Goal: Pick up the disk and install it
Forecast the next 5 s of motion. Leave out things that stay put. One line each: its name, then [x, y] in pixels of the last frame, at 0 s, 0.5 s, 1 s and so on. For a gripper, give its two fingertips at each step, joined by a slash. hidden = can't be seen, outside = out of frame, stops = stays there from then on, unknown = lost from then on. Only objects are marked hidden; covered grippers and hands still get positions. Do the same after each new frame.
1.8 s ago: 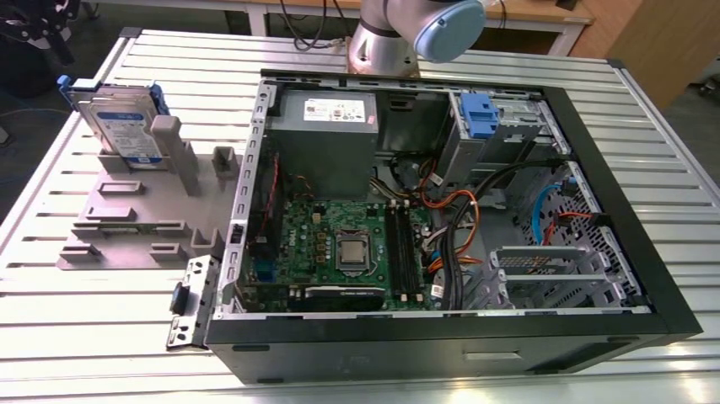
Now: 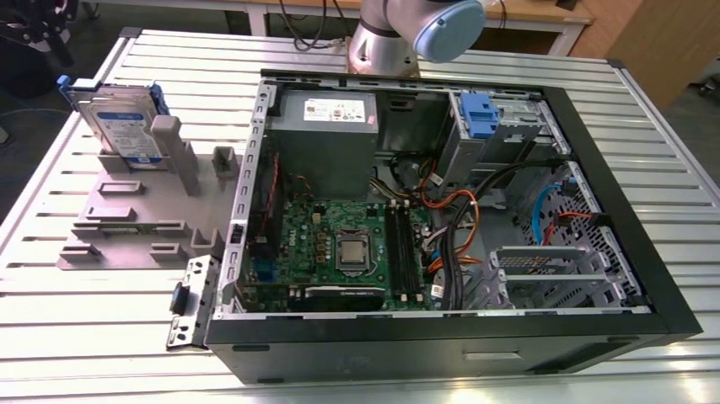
gripper: [65, 63]/[65, 64] [67, 65]/[67, 66] [68, 68]/[68, 68] [69, 68]/[68, 68] [72, 64]/[71, 65] [72, 64]/[71, 64] [72, 64]/[71, 64] [72, 64]/[71, 65] [76, 64]/[71, 67] [82, 70]/[74, 77] [87, 68]/[69, 83]

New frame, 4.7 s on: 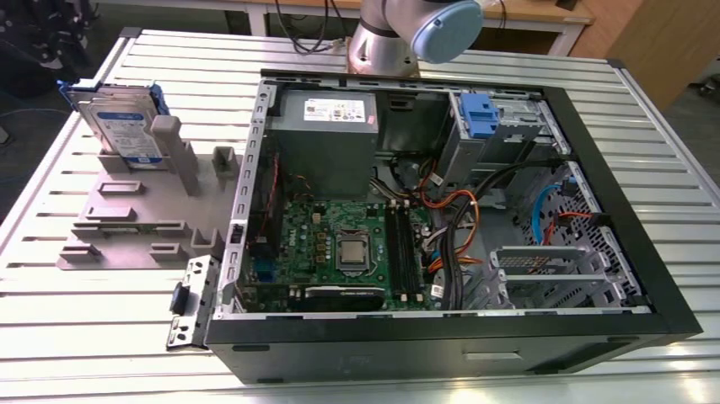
gripper: [84, 69]/[72, 79] [89, 68]/[69, 86] [91, 72]/[72, 91] [90, 74]/[73, 93] [90, 76]/[73, 95] [91, 78]/[75, 98] [92, 82]/[78, 101] [94, 86]/[82, 106] [96, 90]/[83, 109] stops

